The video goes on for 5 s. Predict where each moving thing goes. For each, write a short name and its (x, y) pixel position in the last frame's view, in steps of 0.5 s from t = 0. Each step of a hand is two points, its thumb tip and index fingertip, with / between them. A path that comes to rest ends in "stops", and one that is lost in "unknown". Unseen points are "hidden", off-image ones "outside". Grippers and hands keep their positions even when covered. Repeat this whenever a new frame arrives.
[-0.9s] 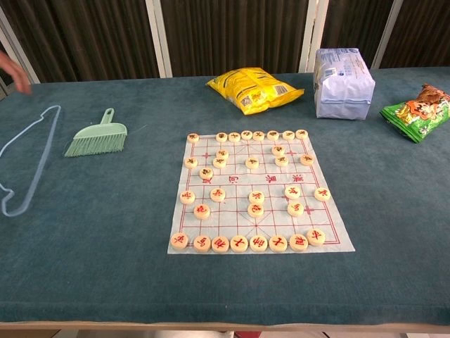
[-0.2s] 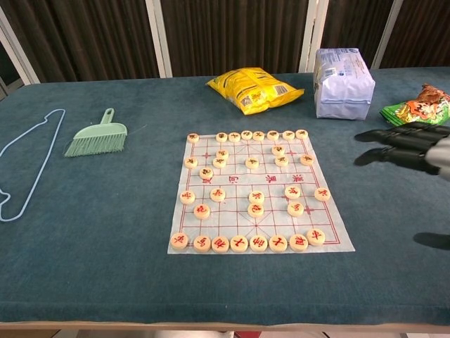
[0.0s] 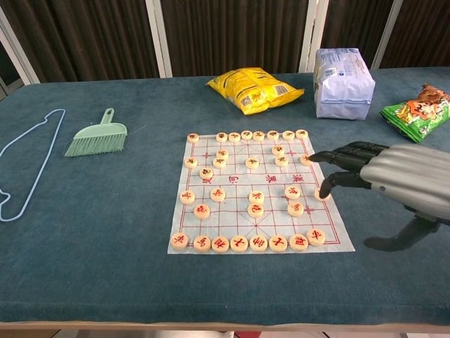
round wooden chess piece with red character: (316, 237) (316, 237) (316, 237) (316, 237) (317, 239) (325, 207) (328, 136) (311, 130) (287, 137) (289, 140) (289, 142)
right robot hand: (365, 242)/(322, 196) (336, 247)/(309, 218) (326, 246)/(304, 225) (324, 245)/(309, 228) (323, 246)/(311, 230) (331, 215)/(319, 198) (332, 142)/(326, 129) (314, 133)/(311, 123) (289, 141)/(286, 130) (291, 145)/(288, 134) (290, 139)/(283, 125)

